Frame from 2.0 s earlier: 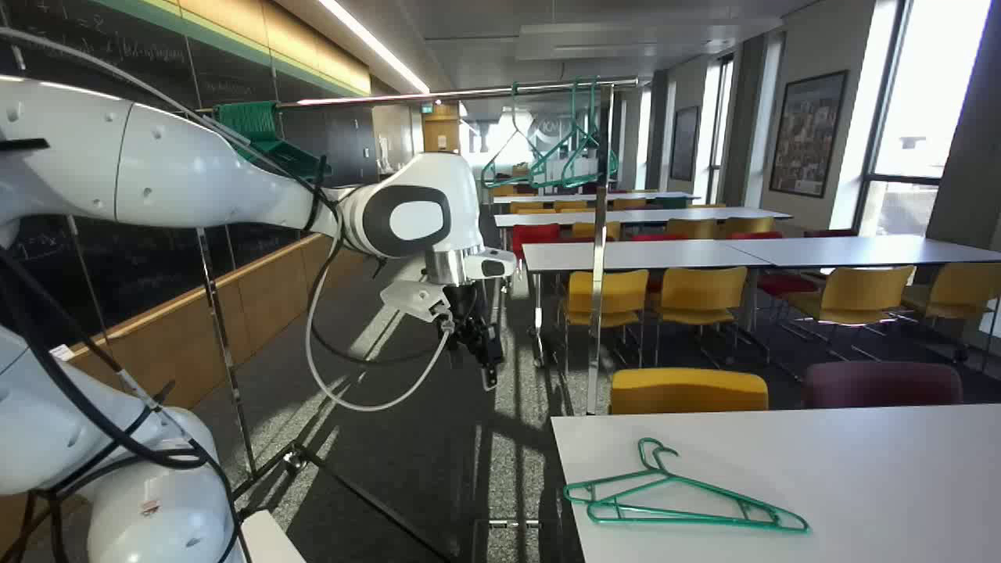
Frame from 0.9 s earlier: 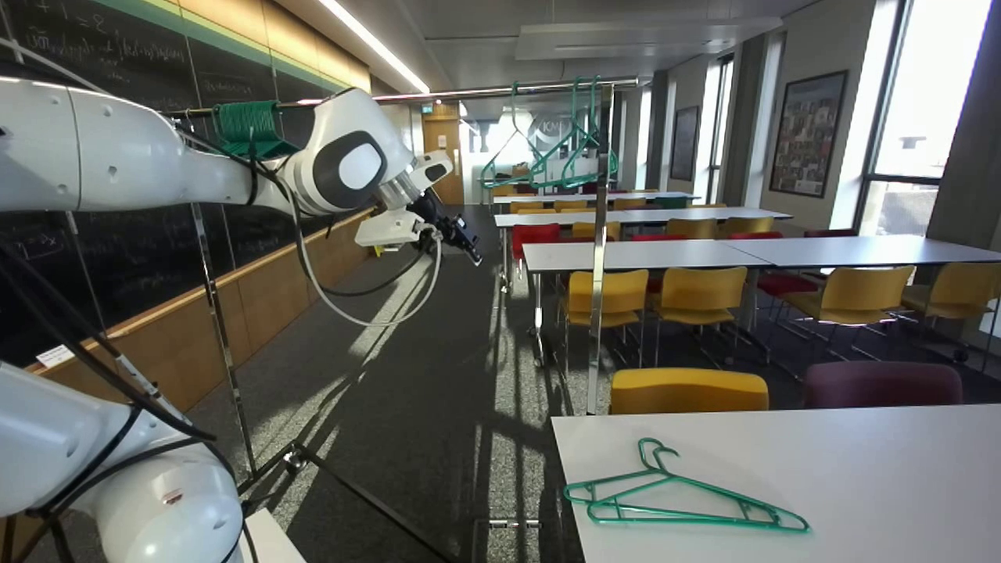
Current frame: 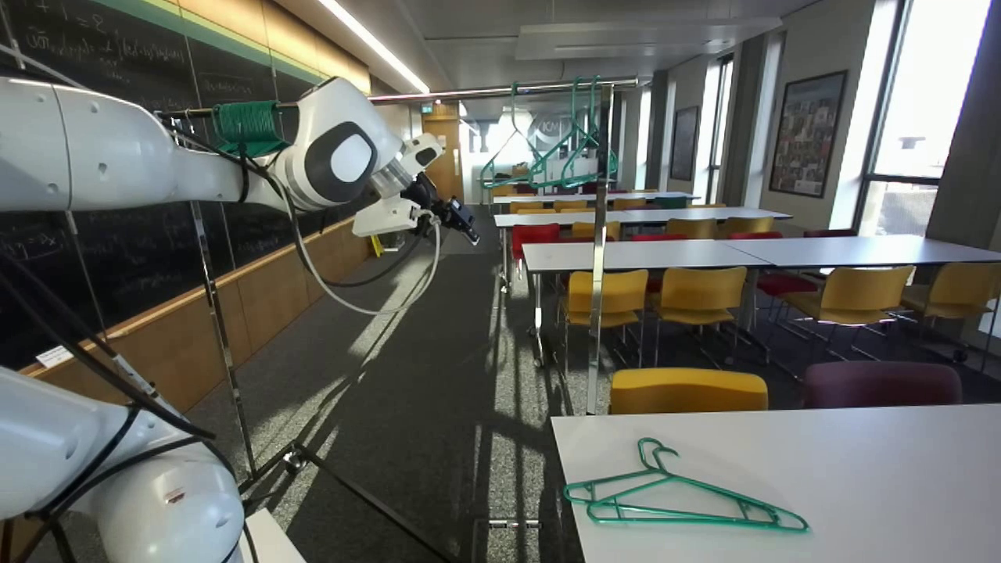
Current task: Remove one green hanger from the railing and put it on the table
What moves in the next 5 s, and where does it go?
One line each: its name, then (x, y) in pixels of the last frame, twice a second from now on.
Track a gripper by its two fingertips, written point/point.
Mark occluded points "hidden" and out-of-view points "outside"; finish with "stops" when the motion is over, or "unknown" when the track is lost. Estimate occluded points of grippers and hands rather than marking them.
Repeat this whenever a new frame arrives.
green plastic hanger: (515, 155) (515, 155) (515, 155) (515, 155) (516, 155) (515, 153) (510, 146) (501, 135) (481, 127) (468, 161) (469, 208)
gripper: (477, 240)/(443, 245) (481, 169)/(450, 184) (485, 146)/(454, 158) (489, 157)/(458, 167) (495, 175)/(470, 182) (487, 180)/(479, 181) (483, 179)/(480, 180) (469, 160)/(466, 160) (451, 153)/(448, 153) (434, 183)/(431, 183) (431, 220)/(429, 221)

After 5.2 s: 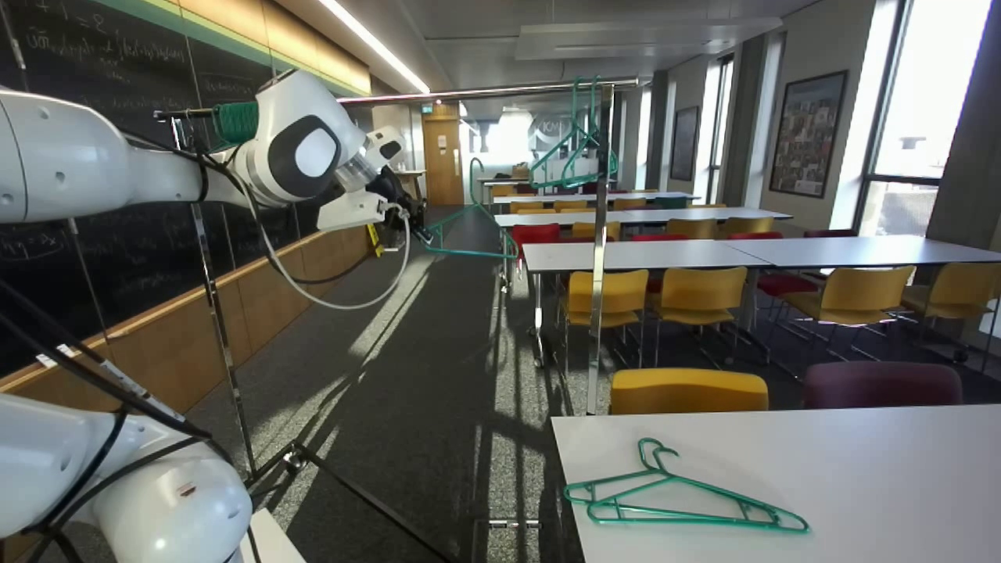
green plastic hanger: (469, 227) (482, 270) (494, 314) (522, 346) (582, 356) (636, 326) (647, 288) (640, 310) (638, 325) (629, 330) (619, 335)
gripper: (430, 240)/(427, 241) (437, 281)/(434, 282) (445, 306)/(442, 307) (463, 328)/(460, 330) (520, 325)/(517, 328) (559, 282)/(558, 287) (574, 261)/(574, 266) (555, 305)/(554, 309) (551, 332)/(550, 335) (540, 336)/(539, 338) (541, 341)/(539, 344)

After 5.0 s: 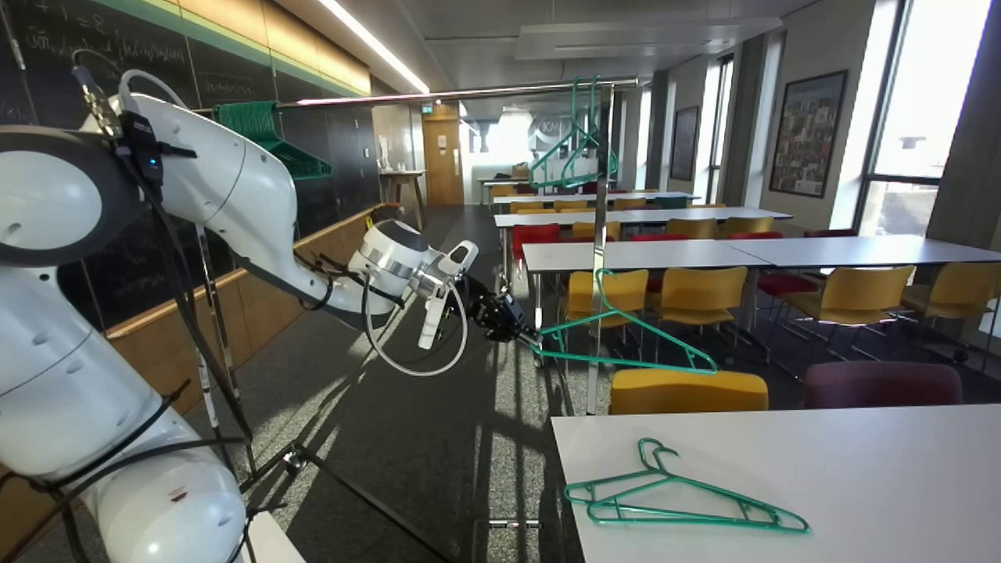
green plastic hanger: (619, 335) (623, 377) (647, 403) (661, 425) (667, 444) (671, 460) (678, 467) (681, 469) (677, 470) (677, 482) (682, 495)
gripper: (541, 341)/(539, 344) (553, 379)/(551, 381) (578, 398)/(576, 401) (590, 421)/(589, 423) (593, 437)/(591, 439) (596, 453)/(594, 455) (604, 458)/(602, 460) (607, 460)/(605, 463) (604, 465)/(602, 468) (604, 479)/(602, 481) (607, 477)/(597, 492)

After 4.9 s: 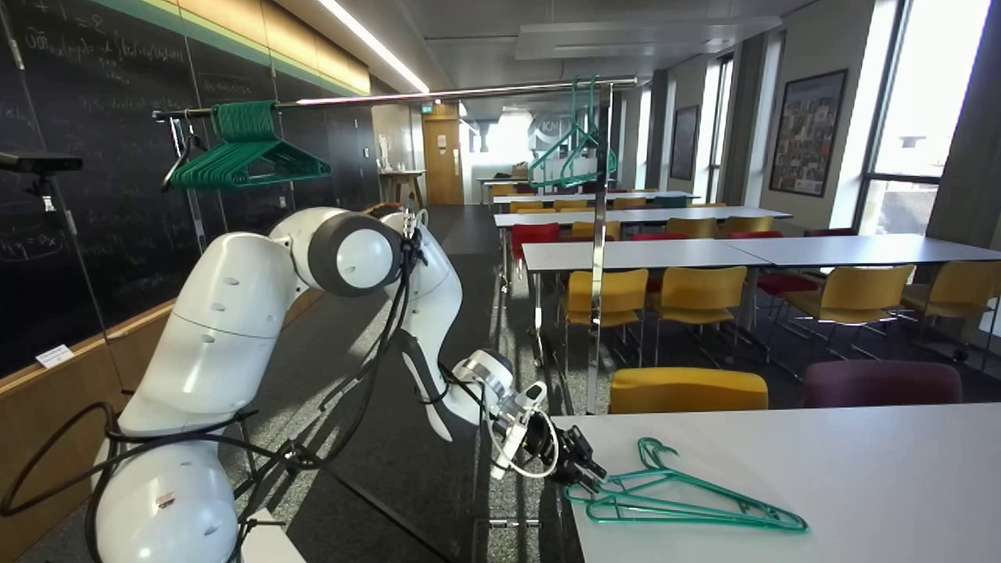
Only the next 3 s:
gripper: (606, 479)/(600, 489) (605, 471)/(585, 496) (589, 469)/(556, 485) (560, 437)/(524, 441) (501, 429)/(466, 419) (490, 406)/(461, 387) (494, 391)/(464, 375)

